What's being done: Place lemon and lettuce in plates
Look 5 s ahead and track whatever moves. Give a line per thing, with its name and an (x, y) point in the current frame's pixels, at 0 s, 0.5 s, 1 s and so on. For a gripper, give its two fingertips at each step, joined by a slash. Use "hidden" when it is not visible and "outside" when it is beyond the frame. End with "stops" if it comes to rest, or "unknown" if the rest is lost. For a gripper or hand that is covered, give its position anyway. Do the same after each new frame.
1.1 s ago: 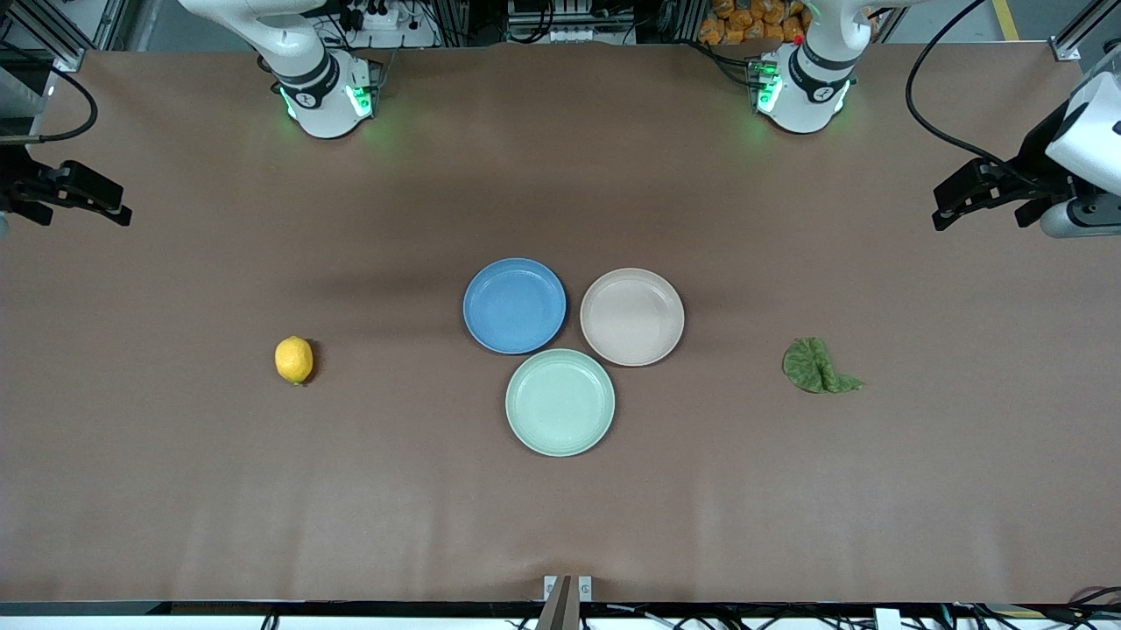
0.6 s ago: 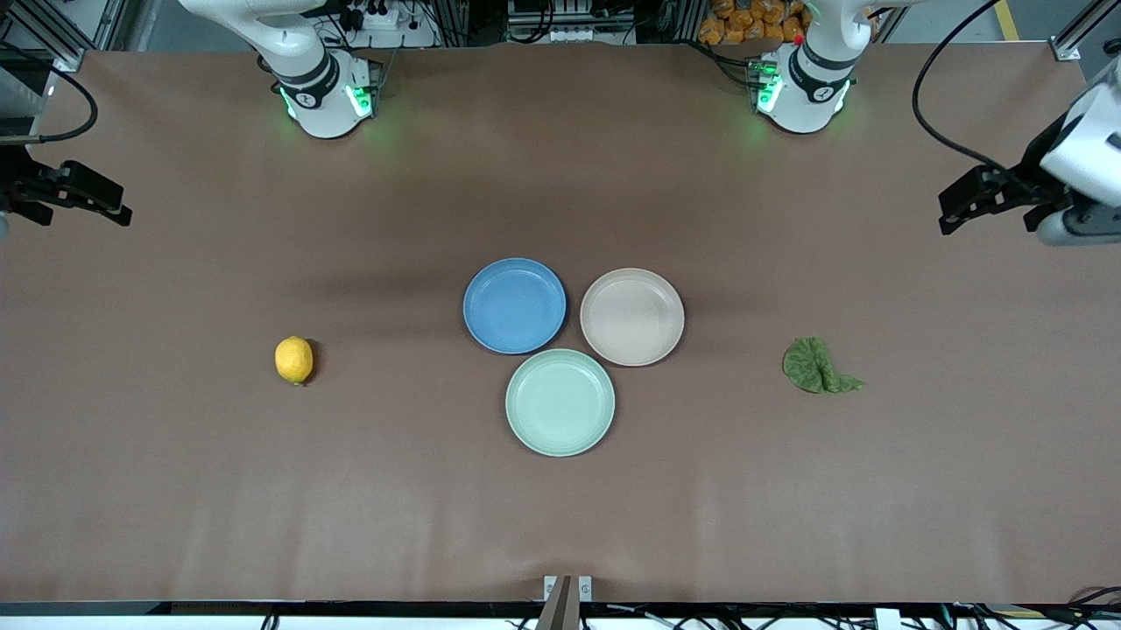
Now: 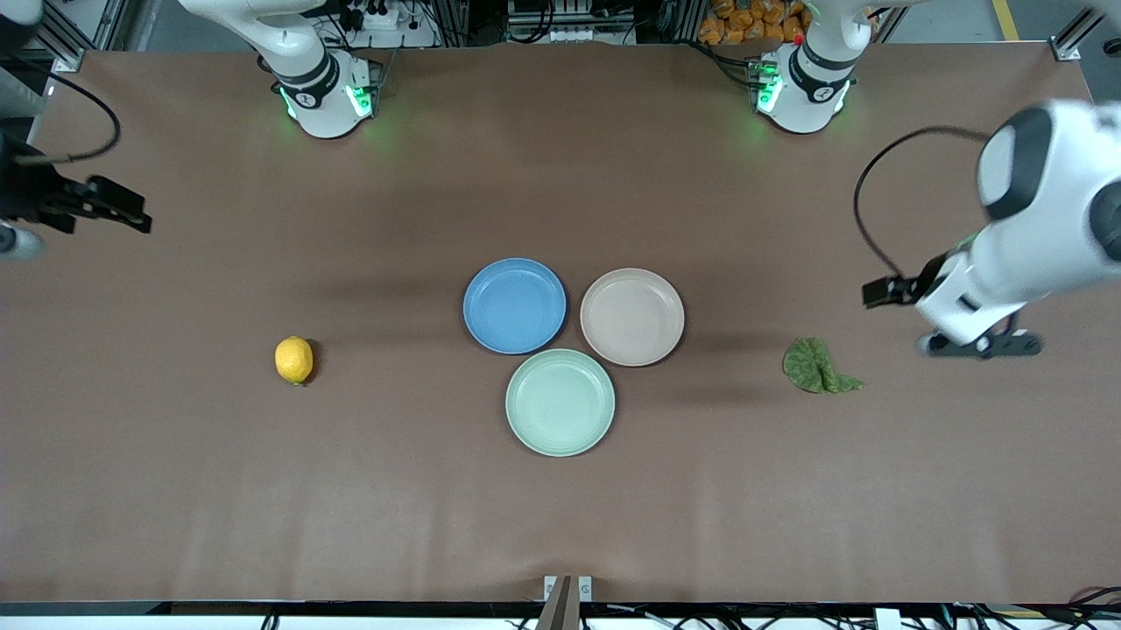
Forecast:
yellow lemon: (294, 360) (294, 360) (294, 360) (294, 360) (294, 361) (294, 362) (298, 363) (313, 365) (368, 361) (443, 335) (482, 317)
green lettuce leaf: (820, 366) (820, 366) (820, 366) (820, 366) (818, 368) (808, 378) (763, 368) (706, 345) (662, 321) stops
robot's left gripper: (869, 304)/(930, 303) (821, 361)/(872, 361) (804, 365)/(852, 366) (800, 366)/(834, 365) (816, 368)/(823, 368) (807, 376)/(808, 376) (760, 366)/(760, 365) (700, 343)/(700, 342) (654, 318)/(655, 317) (642, 322)/(664, 310) (662, 349)/(705, 324)
robot's right gripper: (80, 228)/(149, 228) (169, 289)/(229, 285) (225, 327)/(277, 325) (254, 353)/(301, 349) (267, 362)/(313, 357) (278, 362)/(322, 358) (291, 363)/(319, 360) (300, 366)/(327, 362) (358, 362)/(386, 360) (431, 336)/(459, 335) (474, 313)/(502, 314)

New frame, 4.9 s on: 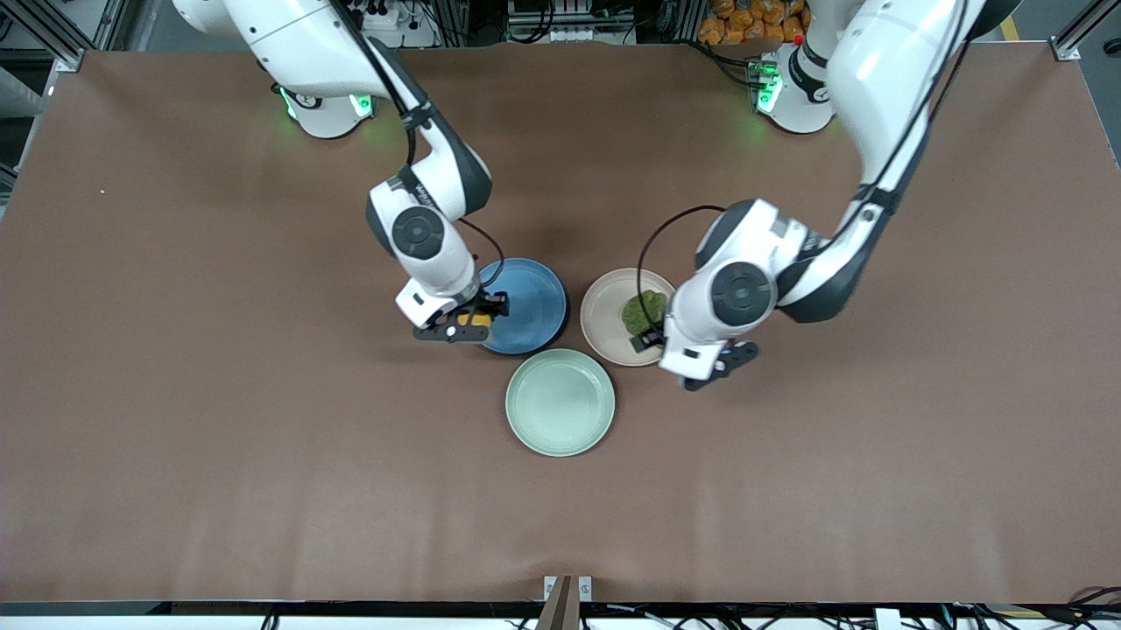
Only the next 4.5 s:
yellow lemon: (475, 317) (503, 317) stops
robot's left gripper: (646, 341)/(688, 318) (707, 350)/(758, 328) (798, 342)/(859, 327) (860, 299)/(929, 285) (876, 269)/(945, 254) (894, 257)/(963, 240) (909, 248)/(979, 229) (923, 243)/(995, 228) stops
robot's right gripper: (466, 316)/(493, 316) (492, 319)/(519, 318) (486, 319)/(526, 318) (475, 323)/(522, 325) (403, 354)/(456, 348) (270, 386)/(326, 366) (160, 375)/(220, 358) (98, 313)/(160, 299) (83, 249)/(143, 242) (58, 235)/(124, 229)

